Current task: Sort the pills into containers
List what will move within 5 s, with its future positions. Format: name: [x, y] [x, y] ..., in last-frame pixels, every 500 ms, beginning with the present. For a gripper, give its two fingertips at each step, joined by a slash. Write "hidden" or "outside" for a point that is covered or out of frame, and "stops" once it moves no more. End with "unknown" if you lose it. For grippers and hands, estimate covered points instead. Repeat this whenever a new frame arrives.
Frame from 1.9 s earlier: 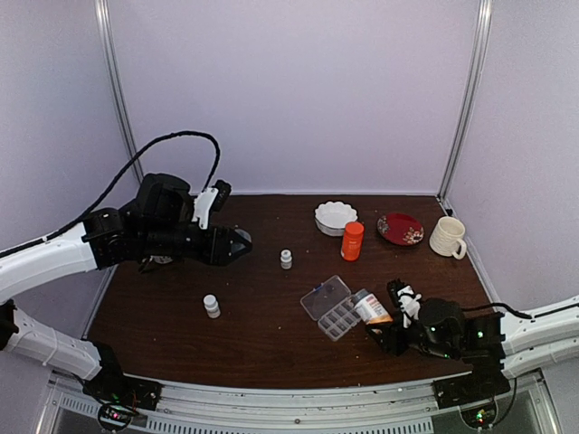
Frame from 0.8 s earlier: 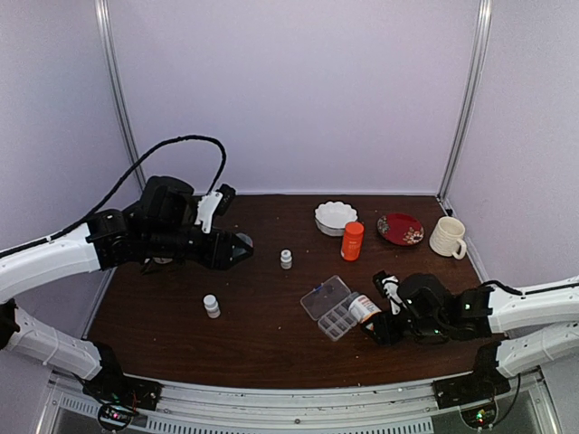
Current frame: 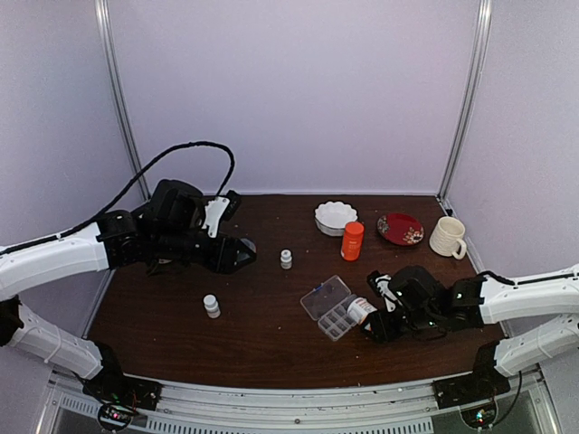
grey bottle cap with orange rim: [246, 250] [247, 251] [247, 251] [247, 253] [248, 254] [248, 255] [249, 257] [249, 259] stops
robot's left gripper: [239, 251]/[253, 257] [239, 252]/[254, 258] [239, 253]/[254, 259] [239, 254]/[254, 261] [240, 255]/[255, 261] [241, 256]/[256, 263] [241, 258]/[256, 265] [241, 260]/[256, 267] stops

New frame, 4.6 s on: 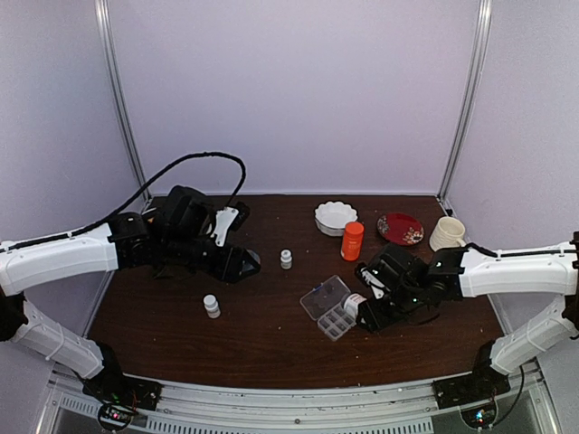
pill bottle with white and orange label: [358, 307] [359, 307] [359, 307] [360, 308] [362, 310] [364, 311] [366, 313] [366, 312] [365, 311] [368, 310] [375, 297]
robot's right gripper: [359, 322]/[377, 314] [362, 325]/[379, 317] [361, 323]/[378, 315] [361, 322]/[379, 314] [365, 321]/[382, 313] [370, 330]/[387, 321] [369, 330]/[387, 321] [370, 330]/[387, 321] [368, 329]/[385, 320] [370, 326]/[387, 318] [371, 319]/[386, 310]

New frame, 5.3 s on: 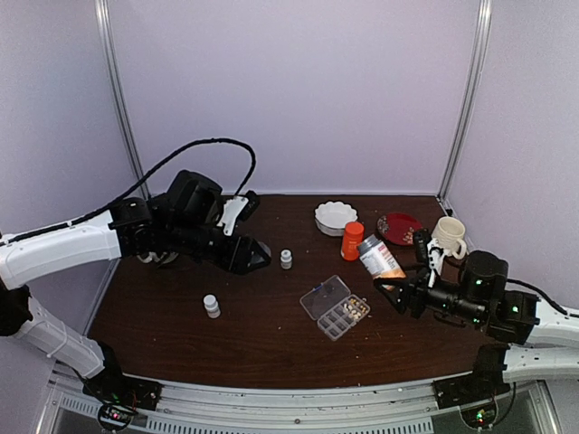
pill bottle with white and orange label: [382, 262] [394, 153] [361, 173] [328, 194] [295, 215] [291, 213] [290, 211] [286, 219] [291, 221] [296, 239] [301, 262]
grey bottle cap with orange rim: [261, 252] [255, 225] [256, 211] [256, 197] [257, 182] [258, 184] [258, 194] [259, 205] [264, 205] [268, 224] [271, 251]
robot's left gripper: [253, 255]/[268, 261] [248, 229]/[263, 233] [257, 214]/[265, 210] [267, 192]/[266, 180] [263, 191]/[263, 180] [270, 203]/[268, 192] [260, 199]/[263, 191] [260, 215]/[269, 204] [266, 209]/[273, 204] [273, 239]/[262, 273] [282, 268]/[267, 288]
robot's right gripper: [375, 282]/[388, 271] [381, 177]/[395, 160] [352, 216]/[365, 190] [313, 245]/[322, 212] [292, 242]/[303, 211] [298, 243]/[309, 213] [288, 235]/[301, 206] [289, 242]/[304, 213] [289, 243]/[301, 218] [300, 290]/[297, 265] [309, 314]/[304, 293]

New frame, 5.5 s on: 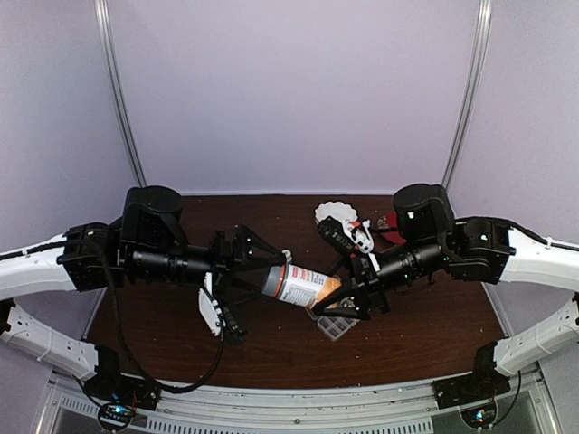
pill bottle with white and orange label: [306, 288] [327, 261] [317, 250] [301, 251] [296, 253] [295, 254] [294, 255] [293, 255] stops
grey bottle cap with orange rim: [274, 280] [298, 251] [289, 240] [271, 241] [265, 243] [264, 244] [263, 246] [262, 246] stops
robot's left gripper: [283, 257]/[260, 291] [243, 211]/[251, 278] [236, 220]/[254, 246] [255, 229]/[273, 236] [261, 243]/[275, 246] [261, 245]/[275, 247] [258, 241]/[266, 241] [261, 244]/[270, 245] [261, 252]/[269, 254] [259, 251]/[269, 254] [257, 248]/[264, 252]
robot's right gripper: [315, 309]/[314, 287] [339, 283]/[344, 256] [321, 271]/[332, 239] [301, 272]/[311, 239] [297, 271]/[308, 239] [296, 274]/[307, 241] [296, 274]/[306, 241] [297, 277]/[308, 245] [296, 275]/[306, 242] [294, 276]/[305, 244] [291, 276]/[300, 243]

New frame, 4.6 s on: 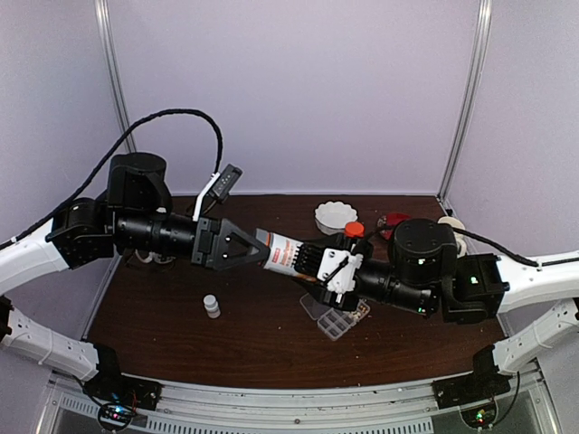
pill bottle with white and orange label: [291, 256] [289, 254] [296, 256] [295, 258] [295, 258] [296, 261] [301, 257] [305, 246] [300, 245] [276, 254] [246, 267]
grey bottle cap with orange rim: [261, 247] [258, 245] [262, 249] [260, 259] [260, 260] [261, 259] [266, 253] [269, 241] [266, 242] [253, 248] [237, 256]
robot's left gripper: [259, 251]/[268, 253] [257, 248]/[263, 253] [266, 247]/[266, 267] [269, 258]/[262, 289] [269, 247]/[264, 279] [269, 207]/[271, 267] [272, 213]/[270, 276] [273, 221]/[270, 275] [272, 230]/[272, 261] [233, 231]/[247, 244] [225, 257]/[241, 264]
robot's right gripper: [294, 276]/[304, 243] [290, 276]/[299, 243] [301, 281]/[301, 252] [303, 281]/[301, 254] [305, 273]/[303, 251] [302, 283]/[302, 264] [309, 272]/[308, 253] [313, 266]/[308, 246] [312, 275]/[309, 240] [337, 253]/[363, 233] [344, 264]/[376, 250]

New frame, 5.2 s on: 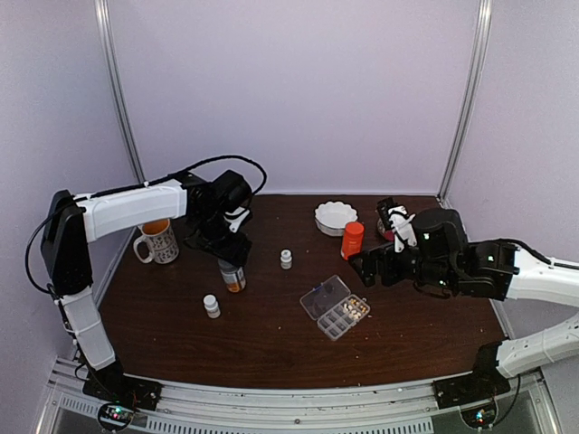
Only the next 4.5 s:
solid orange pill bottle: [352, 241] [352, 241] [352, 241] [352, 241] [352, 241] [352, 241] [353, 241] [356, 238] [321, 230] [289, 227]
robot's left gripper: [219, 253]/[244, 264] [212, 237]/[244, 249] [195, 233]/[227, 243] [191, 225]/[222, 234] [189, 226]/[220, 236] [189, 227]/[220, 237] [189, 229]/[220, 239] [191, 229]/[222, 239] [217, 231]/[236, 260] [241, 227]/[258, 282]
robot's right gripper: [350, 259]/[384, 247] [351, 244]/[386, 238] [342, 226]/[373, 223] [342, 225]/[370, 222] [344, 226]/[366, 223] [347, 228]/[365, 226] [346, 229]/[364, 227] [348, 227]/[366, 224] [338, 198]/[354, 199] [302, 209]/[310, 208]

